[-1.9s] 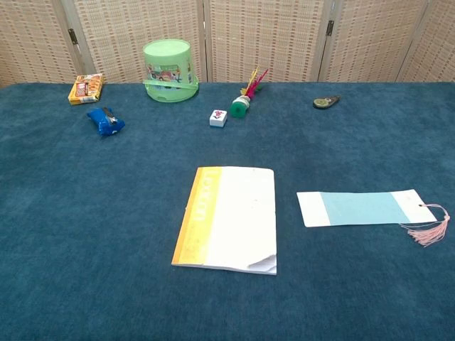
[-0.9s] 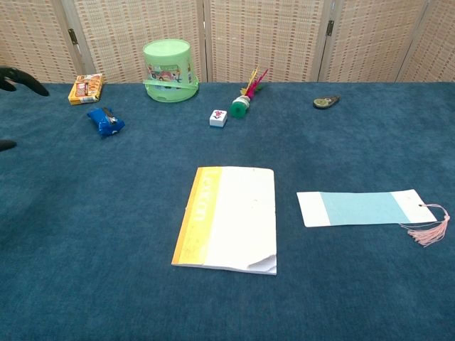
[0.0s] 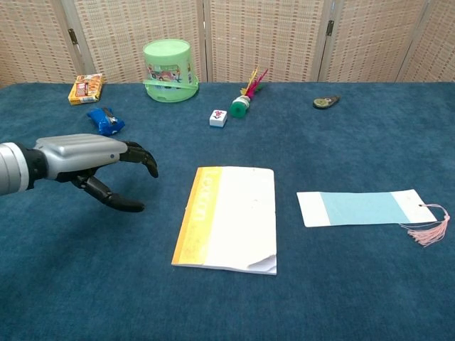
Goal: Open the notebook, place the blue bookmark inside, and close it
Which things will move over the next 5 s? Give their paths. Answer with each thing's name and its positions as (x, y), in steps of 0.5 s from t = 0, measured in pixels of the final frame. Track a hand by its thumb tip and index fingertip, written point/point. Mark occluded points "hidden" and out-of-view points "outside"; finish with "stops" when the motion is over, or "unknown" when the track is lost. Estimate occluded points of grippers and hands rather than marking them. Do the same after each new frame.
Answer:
yellow and white notebook: (230, 219) (230, 219) (230, 219) (232, 220) (248, 223) (257, 224) (257, 224) (257, 224) (257, 224) (257, 224) (250, 223)
left robot hand: (143, 207)/(156, 176) (168, 226)/(176, 194) (181, 234)/(189, 202) (181, 233)/(187, 199) (194, 237)/(199, 202) (178, 207)/(185, 168) (100, 174)/(121, 121) (48, 153)/(77, 91) (39, 153)/(67, 92) (37, 157)/(64, 96) (35, 159)/(62, 98)
right robot hand: outside outside outside outside outside outside outside (356, 235)/(302, 191) (327, 245)/(278, 211) (315, 249)/(266, 219) (304, 251)/(256, 224)

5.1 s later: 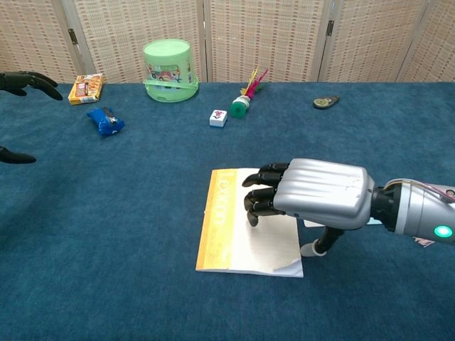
yellow and white notebook: (249, 222) (241, 218) (233, 213) (225, 210) (216, 205) (219, 205) (237, 210) (277, 218) (279, 224) (253, 233) (242, 238)
blue bookmark with pink tassel: (368, 209) (368, 209) (368, 209) (368, 209) (368, 209) (368, 209) (368, 209) (380, 208) stops
left robot hand: (35, 160)/(61, 99) (33, 160)/(60, 99) (33, 160)/(60, 99) (33, 158)/(60, 98) (32, 156)/(57, 96) (29, 151)/(53, 90) (28, 147)/(52, 85) (28, 146)/(51, 84) (21, 146)/(44, 83) (14, 147)/(37, 85) (9, 149)/(33, 87)
right robot hand: (301, 251)/(254, 225) (289, 245)/(249, 227) (280, 240)/(245, 225) (268, 232)/(242, 221) (246, 218)/(237, 214) (244, 210)/(241, 208) (270, 205)/(267, 201) (317, 198)/(313, 197) (256, 195)/(251, 195) (183, 221)/(179, 220) (151, 230)/(147, 229)

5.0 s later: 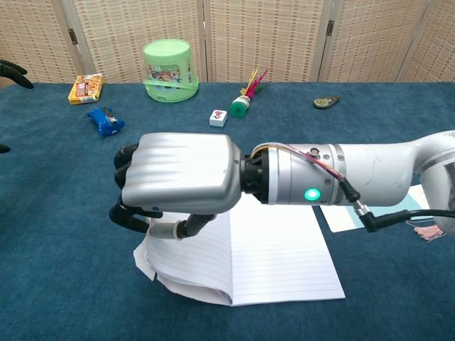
yellow and white notebook: (242, 238) (237, 238) (235, 234) stops
left robot hand: (9, 149)/(33, 87) (6, 150)/(29, 89) (3, 151)/(26, 90) (0, 145)/(21, 81) (0, 138)/(20, 73) (0, 139)/(23, 73) (1, 139)/(22, 73) (0, 137)/(13, 70) (0, 138)/(9, 71) (0, 141)/(7, 75) (0, 142)/(7, 77)
right robot hand: (151, 230)/(147, 229) (143, 224)/(136, 222) (161, 218)/(138, 206) (186, 183)/(112, 130) (310, 164)/(261, 108) (384, 197)/(336, 138) (396, 223)/(353, 175) (397, 228)/(356, 184) (392, 224)/(351, 185) (390, 226)/(353, 193) (390, 226)/(355, 193)

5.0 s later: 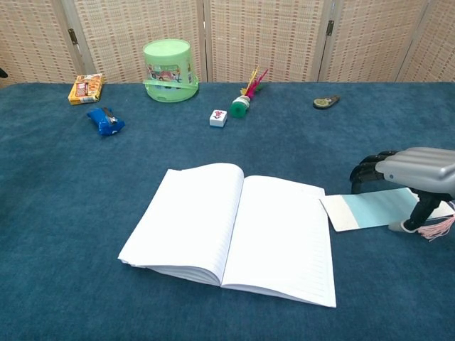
blue bookmark with pink tassel: (385, 209) (383, 197) (358, 177) (312, 129) (283, 171) (271, 214) (266, 227) (263, 228) (261, 227) (257, 225) (252, 224)
right robot hand: (390, 227)/(355, 194) (389, 215)/(354, 184) (368, 195)/(328, 165) (328, 147)/(284, 119) (304, 180)/(255, 165) (294, 215)/(243, 213) (287, 228)/(238, 232) (285, 229)/(236, 233) (284, 228)/(232, 230) (280, 222)/(220, 220) (274, 217)/(208, 210)

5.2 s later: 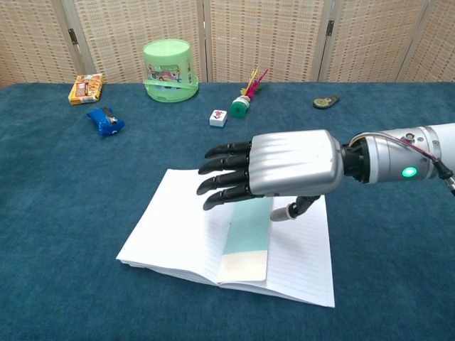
left robot hand: outside outside outside outside outside (11, 156)/(52, 87) (47, 193)/(97, 133) (79, 225)/(133, 175) (96, 246)/(156, 187) (109, 256)/(168, 191) (125, 261)/(181, 193)
right robot hand: (272, 217)/(205, 209) (271, 221)/(203, 213) (275, 222)/(205, 211) (285, 220)/(202, 199) (308, 192)/(229, 151) (418, 159)/(357, 90) outside outside outside outside outside

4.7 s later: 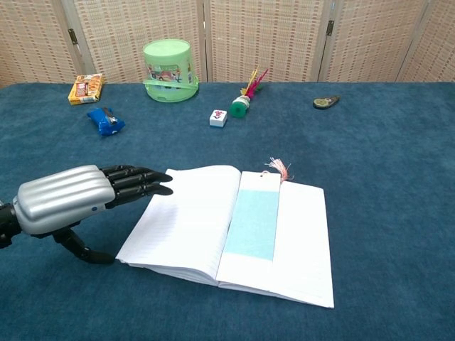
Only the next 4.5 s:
yellow and white notebook: (230, 233) (232, 232) (234, 230) (242, 225) (264, 223) (282, 227) (280, 229) (289, 239) stops
blue bookmark with pink tassel: (252, 229) (253, 229) (257, 230) (260, 232) (263, 233) hidden hidden (265, 234) stops
left robot hand: (114, 259)/(172, 193) (133, 261)/(188, 194) (142, 260)/(193, 195) (159, 242)/(205, 190) (200, 218)/(245, 155) (252, 217)/(291, 143) (287, 248)/(331, 167) (324, 226)/(364, 138) (237, 193)/(269, 120) (94, 158)/(115, 89)

